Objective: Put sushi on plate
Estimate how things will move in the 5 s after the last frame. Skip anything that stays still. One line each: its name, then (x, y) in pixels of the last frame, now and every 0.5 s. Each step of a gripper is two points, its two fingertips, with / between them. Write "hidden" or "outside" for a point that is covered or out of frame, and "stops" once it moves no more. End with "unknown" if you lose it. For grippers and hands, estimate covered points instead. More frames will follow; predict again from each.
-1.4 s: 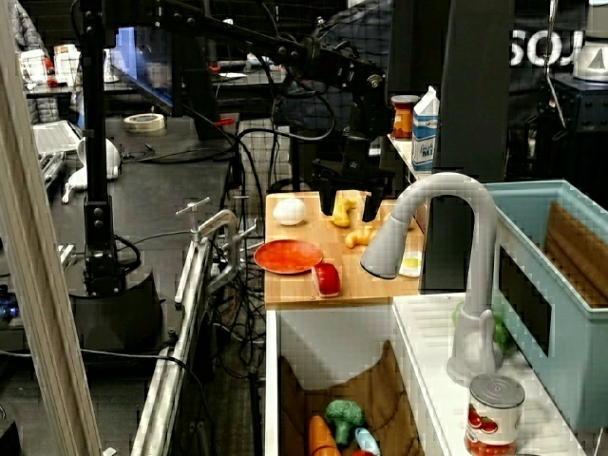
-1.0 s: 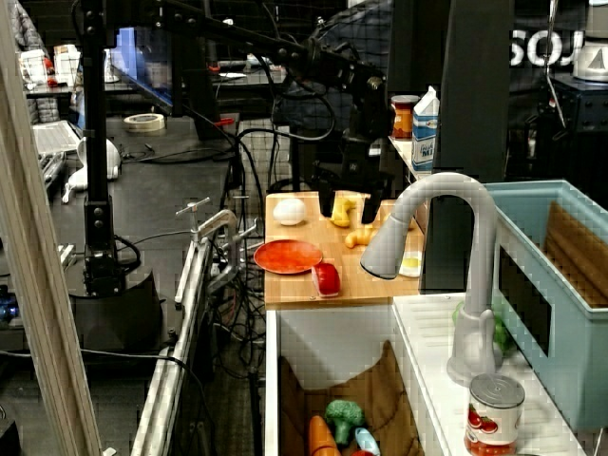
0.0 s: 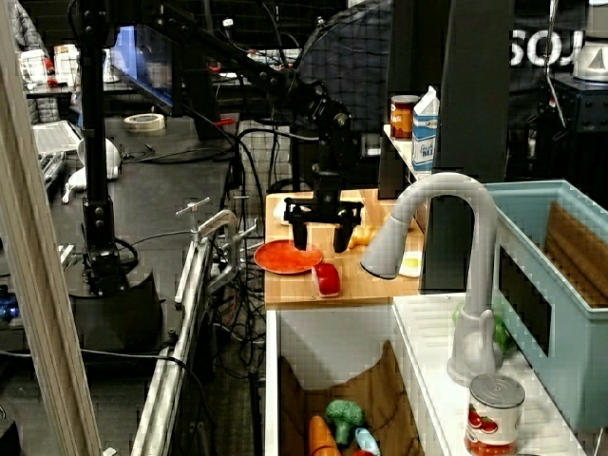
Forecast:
red and white sushi piece: (326, 279) (326, 279) (326, 279) (326, 279) (326, 279) (326, 279) (326, 279) (325, 279) (326, 277) (329, 245) (333, 196)
black robot gripper: (301, 250)/(339, 253) (305, 250)/(343, 253) (301, 254)/(339, 257) (288, 263)/(326, 264) (286, 261)/(324, 261) (295, 266)/(333, 266) (304, 276)/(343, 274) (309, 280)/(344, 278) (310, 278)/(342, 277) (313, 244)/(344, 246) (317, 191)/(349, 199)

